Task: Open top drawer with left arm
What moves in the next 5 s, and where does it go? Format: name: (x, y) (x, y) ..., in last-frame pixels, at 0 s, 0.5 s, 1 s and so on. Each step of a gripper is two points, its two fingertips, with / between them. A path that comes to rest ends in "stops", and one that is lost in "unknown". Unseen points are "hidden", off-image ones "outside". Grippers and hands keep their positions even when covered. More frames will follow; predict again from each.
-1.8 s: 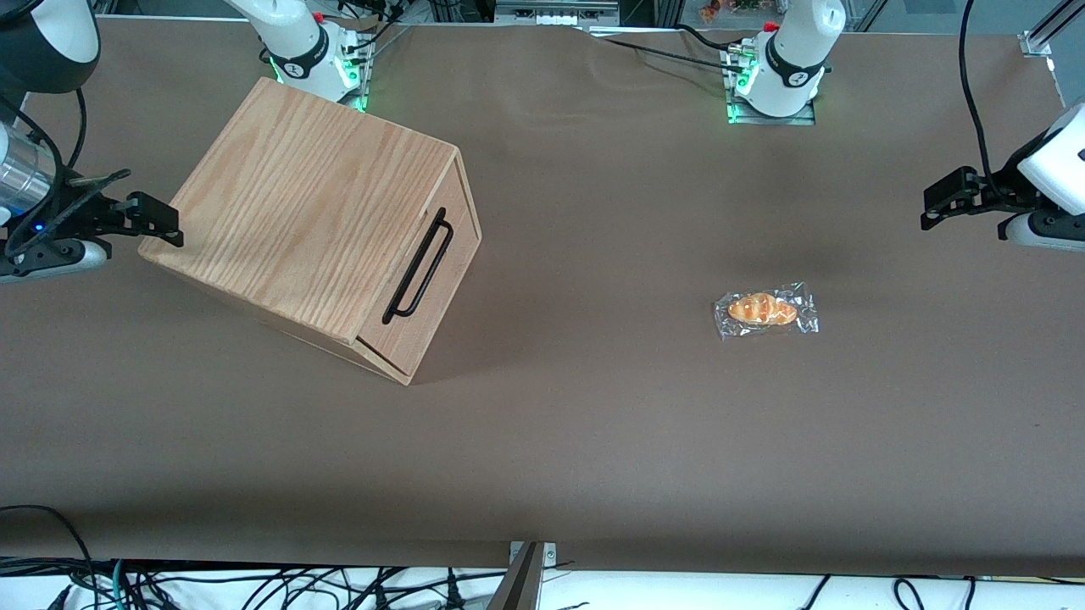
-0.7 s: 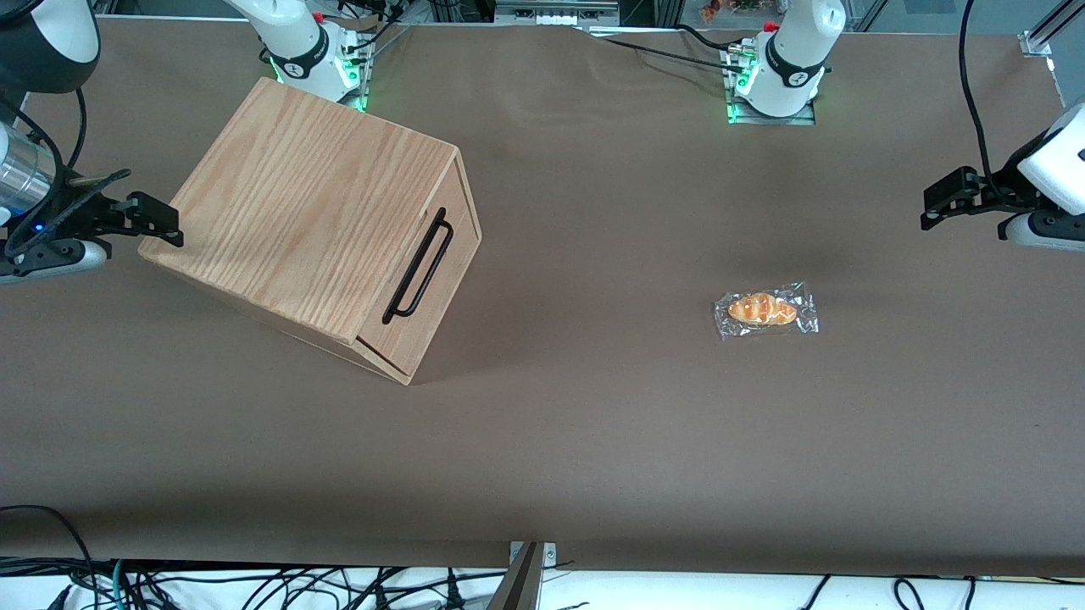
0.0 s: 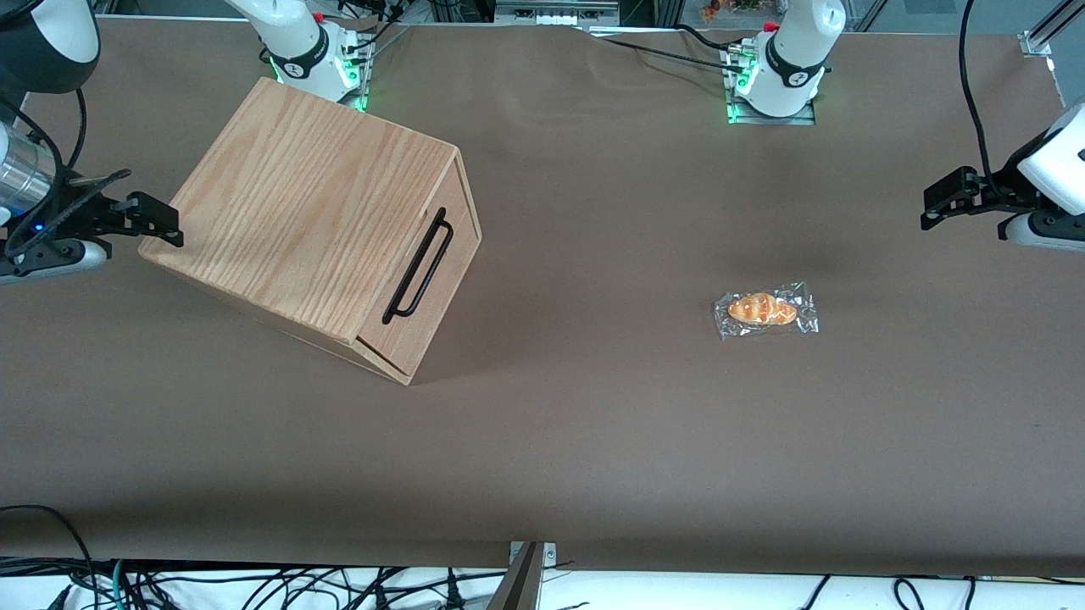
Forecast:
wooden top drawer with black handle: (322, 225) (322, 225) (322, 225) (322, 225) (322, 225) (322, 225) (322, 225) (324, 226) (329, 229) (334, 231) (355, 239)
gripper: (924, 223)/(997, 231) (917, 226)/(989, 234) (821, 237)/(882, 251) (661, 217)/(714, 235) (511, 237)/(562, 251) (447, 251)/(496, 261) (424, 240)/(472, 251) (429, 248)/(477, 258) (433, 251)/(481, 262) (437, 256)/(485, 267) (461, 280)/(509, 287)

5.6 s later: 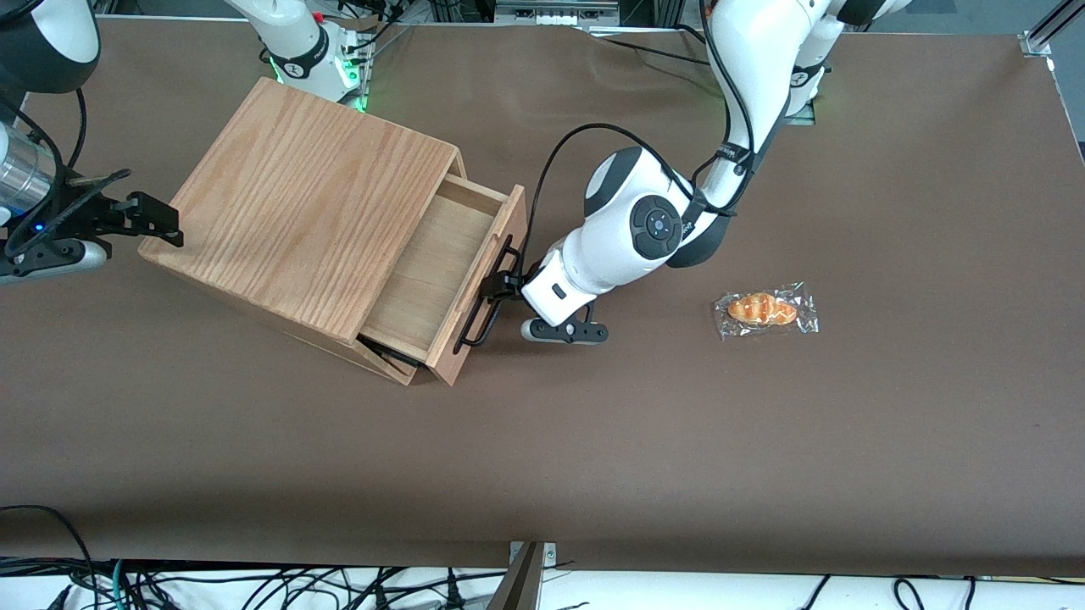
wooden top drawer with black handle: (388, 252) (398, 257) (409, 262) (422, 268) (428, 271) stops
gripper: (489, 300)/(536, 305) (497, 306)/(544, 310) (508, 313)/(555, 315) (519, 321)/(566, 321) (525, 324)/(571, 324) (530, 328)/(576, 326) (535, 325)/(581, 321) (528, 325)/(574, 318) (552, 335)/(598, 325) (680, 342)/(727, 329) (812, 340)/(859, 336)

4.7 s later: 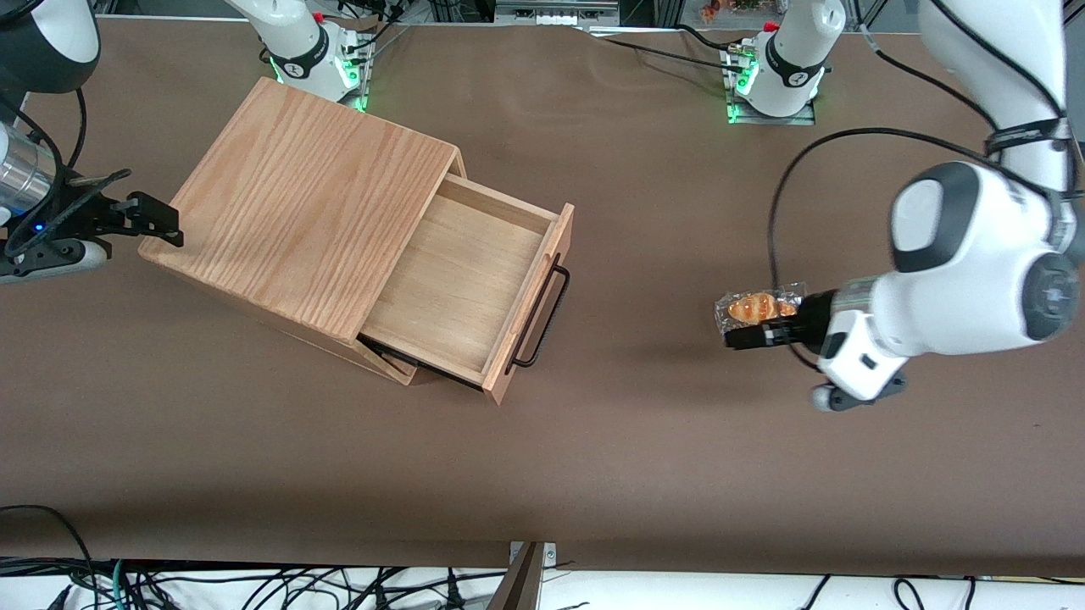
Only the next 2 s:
gripper: (725, 339)/(773, 328) (841, 339)/(892, 339) (893, 323)/(953, 331) (930, 241)/(999, 250) (915, 201)/(985, 212)

